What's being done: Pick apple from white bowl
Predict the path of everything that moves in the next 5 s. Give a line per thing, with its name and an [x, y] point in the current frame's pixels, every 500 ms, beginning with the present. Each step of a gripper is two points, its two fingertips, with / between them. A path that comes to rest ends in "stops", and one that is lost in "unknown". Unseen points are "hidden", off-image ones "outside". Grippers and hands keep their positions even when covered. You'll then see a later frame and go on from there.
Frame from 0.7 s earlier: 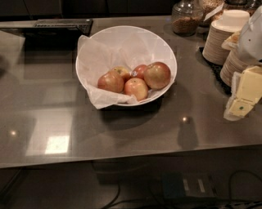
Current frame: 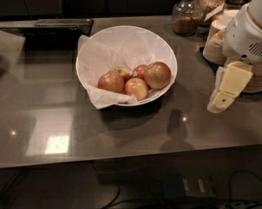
robot gripper with yellow fingers: [212, 110]/[209, 43] [199, 106]/[197, 39] [185, 101]/[185, 36] [174, 98]/[177, 35] [168, 98]/[175, 40] [163, 88]/[168, 52] [158, 87]/[162, 57] [153, 89]/[157, 59] [149, 91]/[151, 60] [148, 89]/[150, 64] [148, 89]/[150, 67]

